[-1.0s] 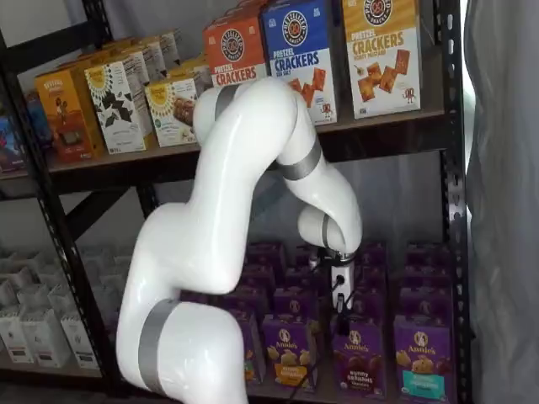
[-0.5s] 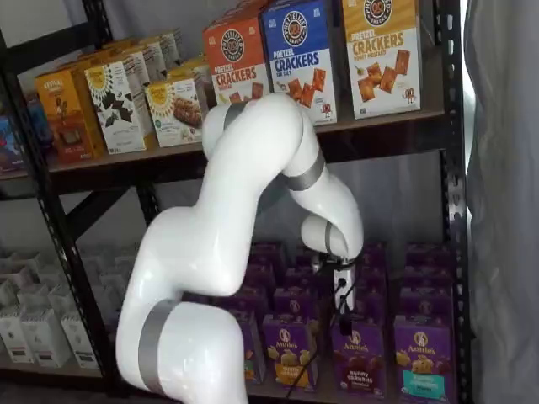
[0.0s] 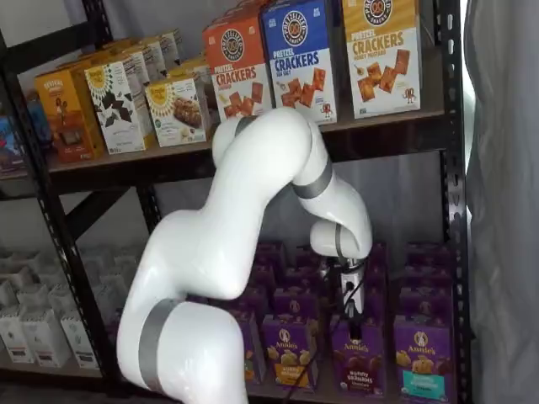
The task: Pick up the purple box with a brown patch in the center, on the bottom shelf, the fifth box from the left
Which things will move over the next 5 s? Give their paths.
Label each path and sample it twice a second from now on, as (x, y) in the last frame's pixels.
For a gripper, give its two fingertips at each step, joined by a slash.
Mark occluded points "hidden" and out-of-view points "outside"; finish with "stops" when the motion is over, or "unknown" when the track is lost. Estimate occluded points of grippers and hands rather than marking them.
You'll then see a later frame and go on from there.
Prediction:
purple chocolate Bunny Grahams box: (359, 356) (359, 356) (359, 356) (359, 356) (359, 356) (359, 356) (357, 356) (354, 357) (345, 353) (333, 349) (319, 345)
gripper: (355, 334)/(358, 307) (359, 340)/(361, 314) (359, 344)/(361, 318) (357, 344)/(359, 322) (356, 342)/(358, 325) (355, 342)/(356, 329) (355, 341)/(355, 331) (352, 341)/(353, 330) (343, 338)/(344, 327) (332, 332)/(333, 321) (317, 328)/(319, 316)

